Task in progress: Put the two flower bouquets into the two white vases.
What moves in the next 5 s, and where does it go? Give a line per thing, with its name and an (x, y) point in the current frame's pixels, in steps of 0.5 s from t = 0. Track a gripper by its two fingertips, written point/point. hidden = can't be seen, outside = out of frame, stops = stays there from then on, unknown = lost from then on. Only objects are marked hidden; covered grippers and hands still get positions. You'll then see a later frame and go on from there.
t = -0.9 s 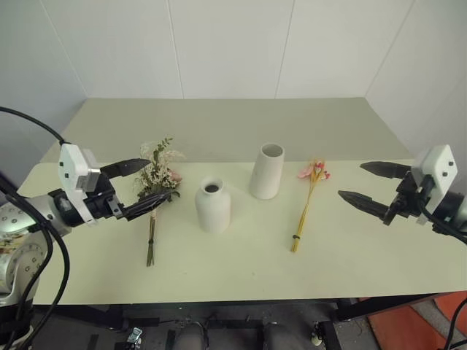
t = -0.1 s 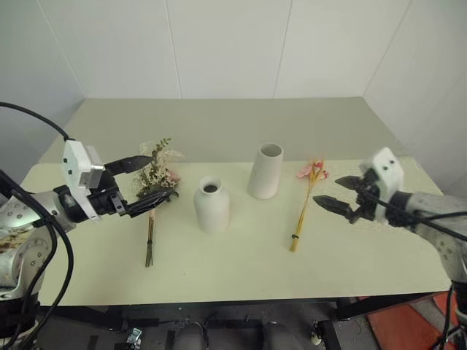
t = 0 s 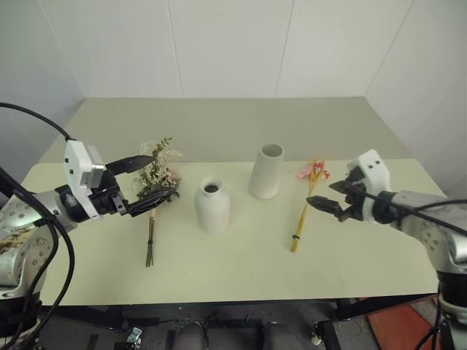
yellow wheat bouquet with pink flowers: (309, 198) (309, 199) (312, 200) (339, 154) (335, 43) (302, 43) (273, 83) (269, 91) stops
mixed bouquet with roses and greenery: (155, 192) (155, 193) (152, 194) (149, 194) (149, 193) (149, 193) (149, 193) (149, 193) (148, 193) (147, 193) (158, 159)
left gripper: (156, 158)/(177, 190) (159, 158)/(177, 192) (153, 156)/(169, 191) (150, 154)/(167, 189) (150, 150)/(167, 186) (150, 149)/(167, 185) (150, 151)/(167, 186) (132, 161)/(154, 185) (133, 184)/(151, 198) (141, 209)/(152, 215) (153, 180)/(161, 183)
right gripper: (328, 186)/(306, 199) (315, 204)/(299, 214) (313, 202)/(305, 208) (333, 163)/(328, 168) (332, 54)/(326, 53) (300, 62)/(294, 60) (294, 107)/(270, 108) (306, 132)/(283, 148) (305, 146)/(289, 172) (299, 158)/(291, 193) (298, 165)/(293, 202)

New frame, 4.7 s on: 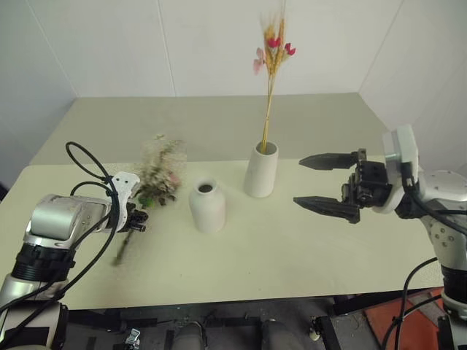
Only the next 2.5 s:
mixed bouquet with roses and greenery: (150, 192) (164, 136) (177, 80) (198, 61) (215, 83) (221, 106)
left gripper: (140, 214)/(148, 217) (161, 158)/(169, 160) (183, 103)/(190, 104) (207, 88)/(214, 89) (201, 127)/(212, 134) (175, 168)/(192, 184)
right gripper: (298, 162)/(293, 199) (298, 167)/(293, 204) (298, 173)/(294, 209) (299, 176)/(294, 212) (301, 177)/(294, 212) (303, 177)/(296, 213)

